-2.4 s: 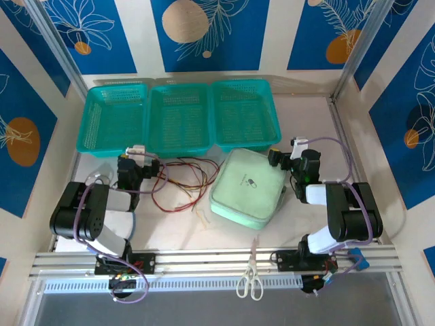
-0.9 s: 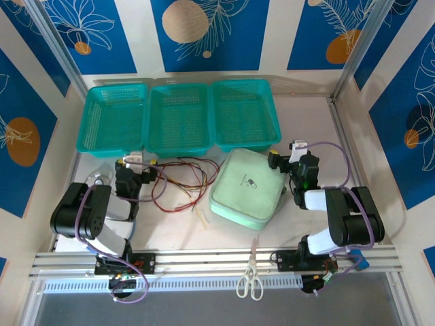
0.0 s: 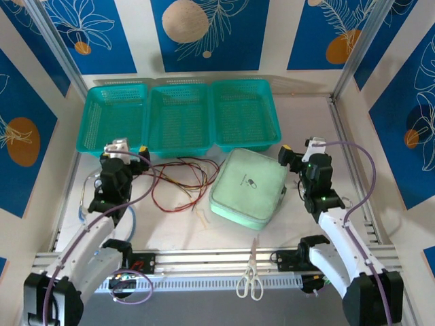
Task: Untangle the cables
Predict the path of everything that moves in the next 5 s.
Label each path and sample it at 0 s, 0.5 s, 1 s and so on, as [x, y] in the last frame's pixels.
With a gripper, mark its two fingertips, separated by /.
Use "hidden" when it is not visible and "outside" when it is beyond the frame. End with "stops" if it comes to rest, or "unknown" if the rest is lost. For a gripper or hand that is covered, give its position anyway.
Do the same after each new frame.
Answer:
red wire: [173, 192] [173, 192] [173, 192] [173, 192] [173, 192] [173, 192] [172, 189] [171, 186] [167, 179] [163, 173] [162, 171]
red wire: [184, 192] [184, 192] [184, 192] [184, 192] [184, 192] [184, 192] [182, 190] [178, 186] [173, 180] [169, 173] [168, 169]
robot's left gripper: [115, 151]/[141, 148] [159, 178]/[177, 176] [187, 182]/[199, 179] [194, 179]/[202, 177] [197, 177]/[203, 176] [196, 179]/[203, 177] [199, 176]/[199, 176] [194, 167]/[195, 167] [182, 160]/[183, 160] [172, 147]/[172, 147] [171, 148]/[171, 148]
robot's right gripper: [287, 147]/[312, 151] [263, 153]/[288, 155] [260, 155]/[284, 156] [260, 155]/[285, 156] [261, 155]/[286, 156] [262, 154]/[287, 155] [263, 154]/[288, 154] [263, 154]/[288, 155] [253, 157]/[277, 156] [241, 156]/[263, 157] [219, 162]/[236, 150]

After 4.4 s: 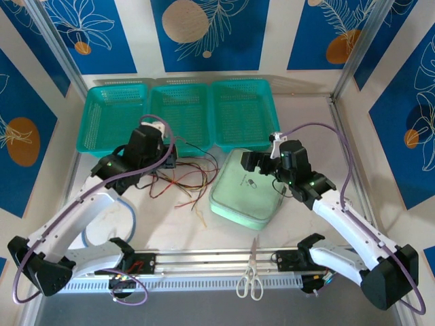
red wire: [163, 174] [162, 172] [161, 169] [160, 168] [159, 166] [153, 158] [144, 148] [139, 133] [153, 126] [151, 126] [162, 117]
red wire: [169, 173] [168, 170] [167, 167] [167, 165] [165, 165] [158, 168] [148, 165] [144, 155] [160, 148] [161, 145] [204, 122]
robot's left gripper: [173, 151]/[173, 151] [171, 147]/[172, 147] [171, 141]/[171, 141] [171, 144]/[171, 144] [168, 143]/[168, 143] [148, 137]/[148, 137] [133, 117]/[134, 117] [139, 101]/[139, 101] [148, 95]/[148, 95] [143, 98]/[144, 98] [126, 100]/[126, 100]
robot's right gripper: [245, 155]/[267, 156] [223, 161]/[242, 154] [207, 155]/[217, 138] [194, 146]/[199, 131] [192, 147]/[192, 147] [195, 152]/[195, 152] [193, 162]/[196, 149] [194, 154]/[197, 133] [182, 147]/[183, 123] [175, 132]/[175, 131] [230, 108]/[230, 108]

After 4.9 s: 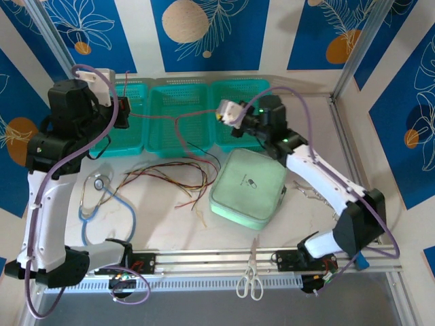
red wire: [160, 119] [167, 110] [176, 106] [179, 112] [159, 123] [141, 125] [133, 120] [125, 115] [125, 114] [132, 109] [140, 101]
red wire: [194, 126] [247, 106] [296, 99] [317, 115] [317, 126] [308, 118] [296, 100] [283, 82] [256, 70] [247, 89] [242, 110]
robot's left gripper: [124, 100]/[125, 100] [131, 99]/[131, 99] [129, 100]/[129, 100] [122, 100]/[122, 100] [96, 105]/[97, 105] [70, 113]/[71, 113] [81, 111]/[81, 111] [95, 88]/[95, 88] [104, 89]/[104, 89] [106, 88]/[106, 88] [116, 68]/[116, 68]
robot's right gripper: [218, 112]/[218, 112] [294, 91]/[294, 91] [358, 99]/[358, 99] [385, 124]/[385, 125] [392, 139]/[392, 139] [399, 143]/[399, 143] [377, 129]/[377, 129] [326, 80]/[326, 80] [279, 57]/[279, 57] [275, 75]/[276, 75] [256, 115]/[256, 115]

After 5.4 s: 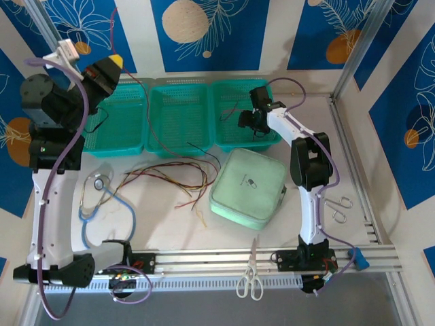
red wire: [144, 92] [175, 70] [213, 67] [233, 77] [236, 114] [240, 120] stops
robot's left gripper: [120, 58]/[120, 58] [156, 35]/[156, 35] [211, 29]/[211, 29] [232, 48]/[233, 48] [247, 112]/[247, 112] [245, 122]/[246, 122] [235, 104]/[249, 104] [208, 100]/[225, 101] [179, 158]/[193, 159] [174, 180]/[187, 179] [168, 193]/[181, 190]
robot's right gripper: [245, 124]/[261, 127] [251, 96]/[274, 102] [268, 107]/[291, 115] [276, 118]/[299, 127] [276, 129]/[298, 138] [276, 131]/[298, 140] [275, 133]/[298, 141] [259, 139]/[282, 142] [235, 153]/[257, 150] [215, 161]/[230, 154] [190, 150]/[201, 141]

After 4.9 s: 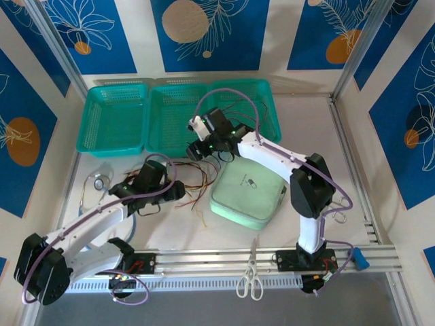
red wire: [204, 178] [204, 178] [202, 177] [196, 173] [195, 170] [196, 170] [197, 170] [197, 166] [200, 151] [198, 159] [194, 160]
black wire: [208, 172] [208, 172] [205, 169] [199, 161] [198, 158] [200, 159] [201, 161] [204, 158] [209, 146] [210, 150] [206, 154]
dark red wire: [170, 177] [170, 177] [168, 176] [164, 174] [162, 173] [164, 173] [167, 173] [168, 173] [181, 170] [186, 172] [185, 175]
black wire: [179, 175] [179, 175] [177, 175] [172, 173] [170, 173] [171, 173] [173, 173] [174, 172] [181, 170] [183, 173] [181, 176]
yellow wire: [195, 188] [195, 188] [193, 188] [189, 187] [186, 187] [186, 187] [188, 187] [189, 186] [194, 173] [196, 179] [196, 189]
yellow wire: [158, 181] [158, 181] [156, 181] [152, 181] [150, 181] [150, 181] [150, 181] [150, 181] [152, 177] [151, 179] [148, 182]
robot's left gripper: [169, 192]/[181, 190] [168, 193]/[180, 190] [168, 191]/[181, 187] [170, 178]/[183, 174] [177, 170]/[188, 168] [188, 158]/[198, 153] [201, 152]/[207, 148] [207, 153]/[207, 153] [209, 127]/[209, 127] [201, 112]/[201, 112] [198, 132]/[198, 132]
robot's right gripper: [192, 152]/[204, 142] [192, 143]/[192, 143] [196, 140]/[196, 140] [193, 117]/[193, 117] [197, 109]/[197, 109] [202, 118]/[202, 118] [204, 119]/[204, 119] [207, 116]/[207, 116] [222, 110]/[222, 110] [227, 106]/[227, 106] [221, 133]/[236, 123]

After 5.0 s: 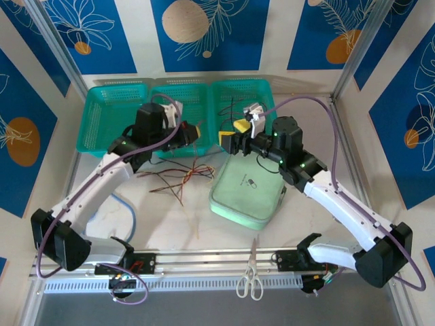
red wire: [194, 160] [192, 149] [197, 136] [194, 95] [203, 105] [201, 108] [199, 109] [207, 113] [219, 118] [217, 120] [214, 125]
black wire: [206, 154] [182, 147] [186, 136] [181, 112] [190, 129] [187, 125] [186, 129] [195, 129] [207, 122] [199, 129] [198, 134]
robot's left gripper: [198, 133]/[198, 133] [191, 119]/[191, 119] [189, 93]/[189, 93] [188, 61]/[188, 61] [192, 65]/[192, 65] [193, 74]/[193, 74] [193, 77]/[193, 77] [186, 85]/[195, 81] [165, 97]/[179, 102] [168, 119]/[182, 133] [175, 124]/[178, 127]
robot's right gripper: [221, 133]/[236, 124] [250, 134]/[267, 124] [238, 144]/[251, 135] [235, 128]/[245, 121] [211, 108]/[217, 96] [192, 101]/[196, 95] [189, 103]/[192, 98] [193, 99]/[193, 99] [209, 93]/[209, 93] [209, 98]/[209, 98] [206, 103]/[206, 103]

